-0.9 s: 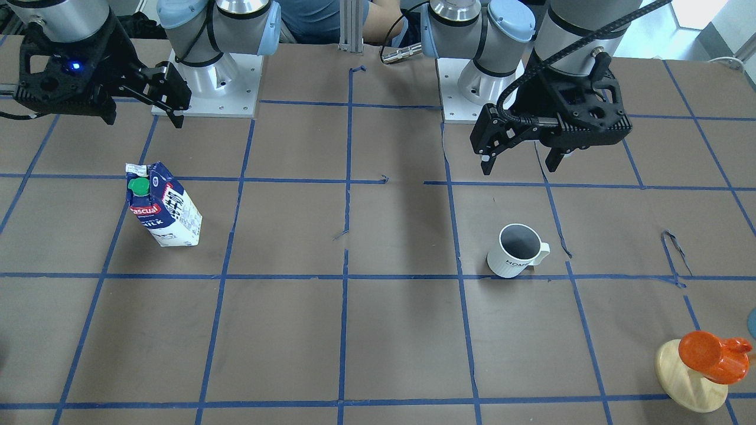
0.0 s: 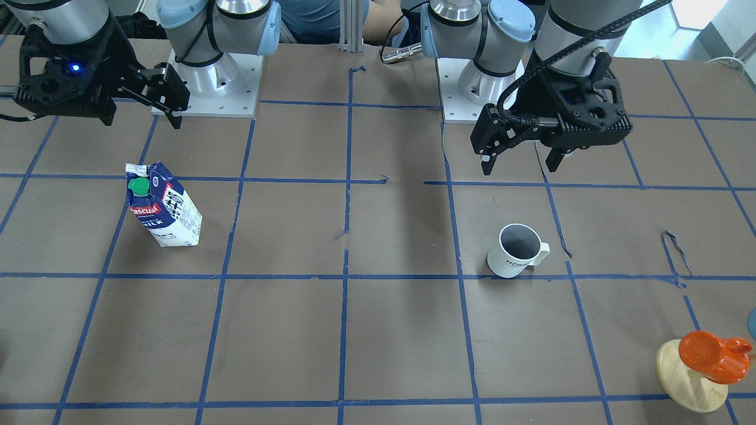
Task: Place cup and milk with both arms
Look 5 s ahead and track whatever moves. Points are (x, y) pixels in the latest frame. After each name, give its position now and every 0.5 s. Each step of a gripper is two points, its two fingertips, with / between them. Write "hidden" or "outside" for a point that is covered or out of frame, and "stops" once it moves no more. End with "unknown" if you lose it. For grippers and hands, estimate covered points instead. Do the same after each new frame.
white mug: (516, 250) (516, 250) (516, 250) (516, 250) (516, 250) (516, 250) (516, 250) (516, 250) (515, 250) (474, 244) (413, 228)
robot's left gripper: (546, 168)/(488, 171) (554, 170)/(496, 174) (556, 170)/(498, 174) (555, 170)/(497, 175) (546, 175)/(490, 179) (530, 205)/(481, 203) (516, 233)/(474, 225) (503, 239)/(484, 235) (502, 239)/(500, 239) (460, 235)/(458, 235) (366, 208)/(364, 209)
robot's right gripper: (178, 122)/(115, 119) (177, 122)/(115, 119) (177, 121)/(114, 118) (176, 123)/(113, 120) (156, 131)/(94, 130) (147, 166)/(88, 171) (153, 177)/(99, 182) (155, 182)/(104, 183) (165, 186)/(117, 188) (170, 186)/(124, 188) (161, 189)/(135, 190)

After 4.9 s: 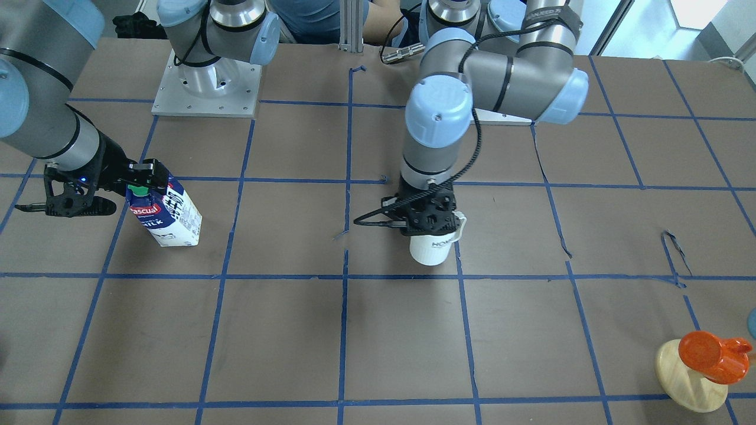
blue and white milk carton: (164, 207) (160, 209) (153, 211) (159, 212) (182, 211) (222, 207) (274, 201) (293, 198) stops
white mug: (433, 238) (360, 200) (347, 197) stops
robot's left gripper: (393, 219)/(391, 220) (332, 189)/(330, 189) (331, 191)/(323, 193) (359, 205)/(320, 216) (429, 205)/(380, 211) (497, 165)/(444, 164) (529, 151)/(477, 149) (534, 149)/(481, 145) stops
robot's right gripper: (164, 188)/(132, 189) (154, 191)/(134, 191) (142, 192)/(121, 193) (144, 192)/(123, 192) (175, 189)/(154, 189) (232, 183)/(212, 182) (278, 174)/(258, 174) (296, 174)/(278, 174) (299, 174)/(281, 174) (303, 174)/(273, 174) (294, 176)/(245, 174)

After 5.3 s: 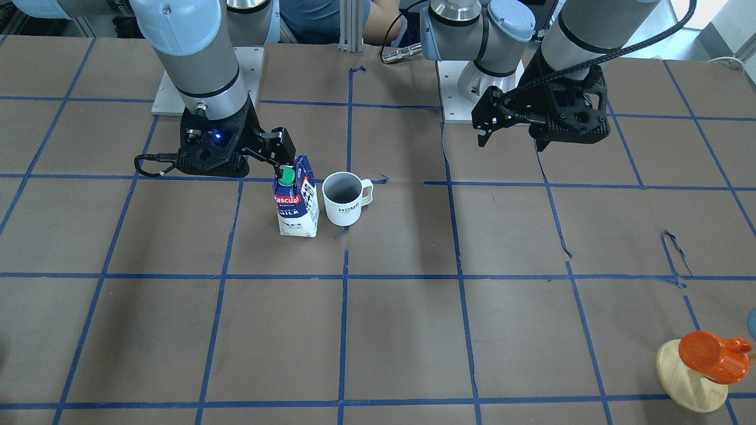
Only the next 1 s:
robot's right gripper: (278, 171)/(227, 168) (235, 148)/(178, 148) (206, 139)/(147, 140)

